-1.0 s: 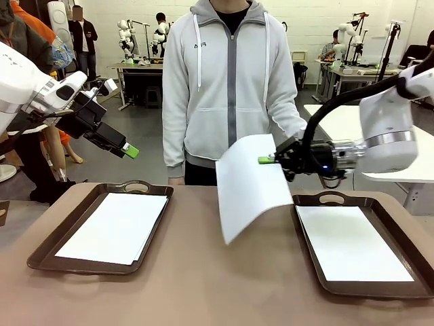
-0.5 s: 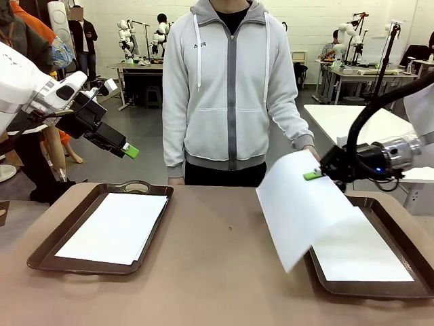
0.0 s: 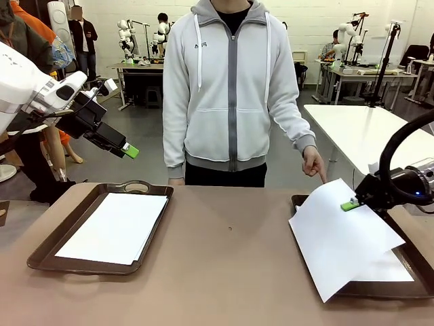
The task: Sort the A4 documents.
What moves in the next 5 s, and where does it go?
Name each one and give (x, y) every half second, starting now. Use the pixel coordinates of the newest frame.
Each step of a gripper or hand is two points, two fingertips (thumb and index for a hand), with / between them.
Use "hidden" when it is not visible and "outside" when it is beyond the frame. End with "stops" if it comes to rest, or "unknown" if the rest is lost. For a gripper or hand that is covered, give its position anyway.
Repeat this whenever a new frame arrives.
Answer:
white A4 sheet: (343, 236) (357, 242) (352, 238) (349, 236) (349, 237) (351, 238) (352, 239) (352, 240) stops
hand on the left: (182, 193)/(177, 200) (182, 193)/(177, 200) (182, 193)/(176, 200) (181, 193)/(175, 200) (180, 193)/(175, 200) (179, 193)/(174, 200) (181, 193)/(176, 200) (183, 191)/(177, 198) (184, 188)/(179, 194) (186, 186)/(181, 191) (191, 184)/(186, 190)
hand on the right: (311, 173)/(326, 185) (312, 174)/(329, 190) (311, 174)/(328, 190) (310, 174)/(327, 190) (307, 172)/(321, 186) (299, 166)/(305, 174) (272, 176)/(276, 178) (266, 181)/(271, 182) (267, 183)/(272, 185) (268, 184)/(273, 187) (271, 185)/(276, 189)
robot's right gripper: (343, 210)/(343, 209) (365, 223)/(365, 223) (366, 222)/(365, 222) (357, 219)/(357, 219) (358, 222)/(358, 222) (362, 224)/(359, 221) (372, 225)/(357, 217) (394, 220)/(367, 211) stops

